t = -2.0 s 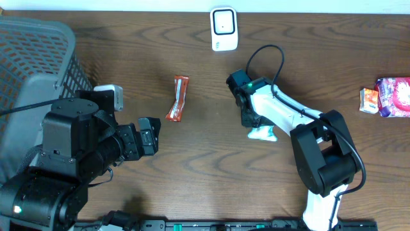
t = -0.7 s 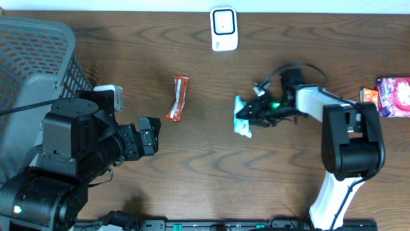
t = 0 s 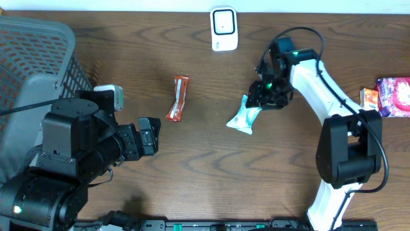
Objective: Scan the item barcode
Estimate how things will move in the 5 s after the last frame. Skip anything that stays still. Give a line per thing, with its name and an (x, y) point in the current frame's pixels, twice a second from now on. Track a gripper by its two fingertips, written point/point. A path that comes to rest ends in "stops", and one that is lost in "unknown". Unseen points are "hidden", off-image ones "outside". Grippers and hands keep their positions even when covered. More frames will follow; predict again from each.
light teal snack packet: (245, 115) (245, 115) (246, 116) (262, 111) (266, 109) (260, 114) (259, 118) (257, 119) (247, 105) (226, 39) (228, 21)
right gripper: (247, 105)/(263, 108) (238, 114)/(263, 122) (242, 116)/(253, 121) (253, 114)/(266, 110) (249, 123)/(269, 107) (230, 119)/(258, 105) (233, 114)/(261, 107) (248, 118)/(269, 113) (243, 106)/(249, 105) (221, 42)/(227, 45) (223, 28)/(229, 30)

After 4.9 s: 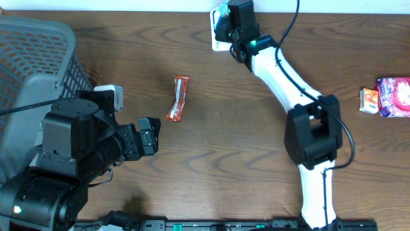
light teal snack packet: (223, 19) (250, 27) (346, 72) (369, 93) (376, 100) stops
red wrapped candy bar: (178, 98) (178, 98) (178, 98) (178, 98) (178, 98) (178, 98) (178, 99) (177, 100) (212, 95) (242, 100) (247, 116)
right gripper: (217, 28)/(223, 29) (247, 32)/(254, 33) (335, 66)/(342, 70) (348, 78)/(367, 88) (302, 75)/(328, 88) (224, 79)/(251, 85) (186, 92)/(208, 92) (175, 102)/(186, 103) (206, 102)/(215, 101) (233, 110)/(246, 104) (233, 123)/(254, 112)

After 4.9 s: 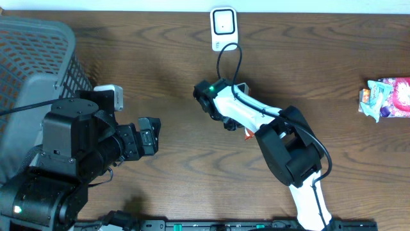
red wrapped candy bar: (247, 116) (247, 116) (247, 116) (249, 114) (258, 106) (259, 111) stops
right gripper: (236, 127)/(256, 116) (226, 109)/(250, 101) (241, 101)/(263, 103) (244, 115)/(252, 113) (250, 107)/(261, 104) (236, 124)/(263, 109) (226, 114)/(253, 103) (222, 108)/(249, 99) (231, 106)/(257, 100) (250, 96)/(276, 96) (252, 103)/(270, 104)

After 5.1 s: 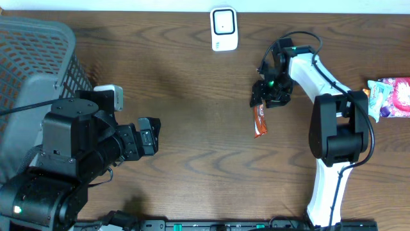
red wrapped candy bar: (259, 114) (259, 116) (285, 110) (274, 120) (272, 122) (272, 122) (269, 116) (251, 76) (245, 26) (287, 45) (328, 63)
right gripper: (252, 105)/(268, 107) (254, 107)/(261, 106) (272, 100)/(286, 98) (248, 115)/(275, 110) (254, 100)/(286, 94) (261, 108)/(284, 104) (263, 114)/(274, 112) (247, 74)/(255, 74) (241, 24)/(249, 27) (281, 39)/(290, 42) (322, 54)/(331, 57)

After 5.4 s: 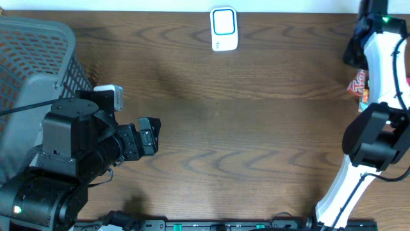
red wrapped candy bar: (361, 78) (352, 86) (348, 89) stops
right gripper: (354, 66)/(363, 69) (349, 70)/(373, 78) (364, 68)/(394, 87) (335, 114)/(375, 110) (306, 144)/(351, 128) (299, 154)/(343, 141) (296, 152)/(338, 140) (283, 140)/(319, 135) (277, 139)/(313, 129) stops

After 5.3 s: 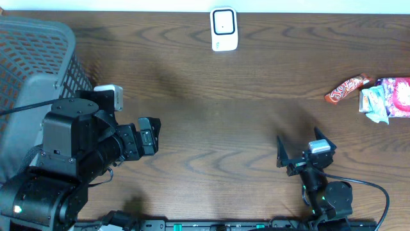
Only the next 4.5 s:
left gripper: (158, 122)/(115, 122) (158, 122)/(115, 122) (158, 122)/(115, 122) (158, 122)/(115, 122) (158, 122)/(115, 122) (159, 130)/(115, 130) (154, 129)/(111, 128) (149, 126)/(110, 123) (149, 127)/(111, 122) (152, 132)/(115, 125)
right gripper: (278, 135)/(315, 127) (287, 133)/(325, 128) stops

